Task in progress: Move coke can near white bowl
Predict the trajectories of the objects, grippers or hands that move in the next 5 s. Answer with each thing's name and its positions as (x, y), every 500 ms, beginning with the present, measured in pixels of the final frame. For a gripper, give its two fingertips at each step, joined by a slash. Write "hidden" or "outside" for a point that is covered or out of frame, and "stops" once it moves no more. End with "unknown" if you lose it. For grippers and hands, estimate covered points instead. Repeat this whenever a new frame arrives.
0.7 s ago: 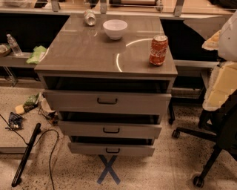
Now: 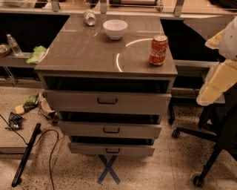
red coke can: (158, 50) (158, 50) (158, 50) (158, 50) (158, 50) (159, 50) (158, 50) (153, 48) (137, 37) (123, 26) (121, 26)
robot gripper with yellow fingers: (201, 102)/(206, 44) (190, 91)/(205, 43) (179, 80)/(203, 42) (170, 71)/(201, 40) (160, 66)/(192, 41) (151, 60)/(179, 41) (147, 53)/(164, 42) (142, 46)/(149, 40) (128, 34)/(134, 28) (114, 22)/(120, 17) (111, 23)/(118, 18)

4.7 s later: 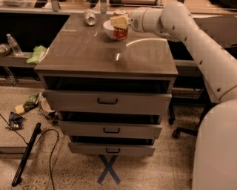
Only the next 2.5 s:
red coke can: (121, 24) (121, 27) (122, 30) stops
robot gripper with yellow fingers: (111, 21)/(118, 16) (112, 24)/(118, 19) (112, 27)/(119, 22) (116, 29)/(126, 23) (128, 29)/(146, 20) (136, 28)/(160, 18)

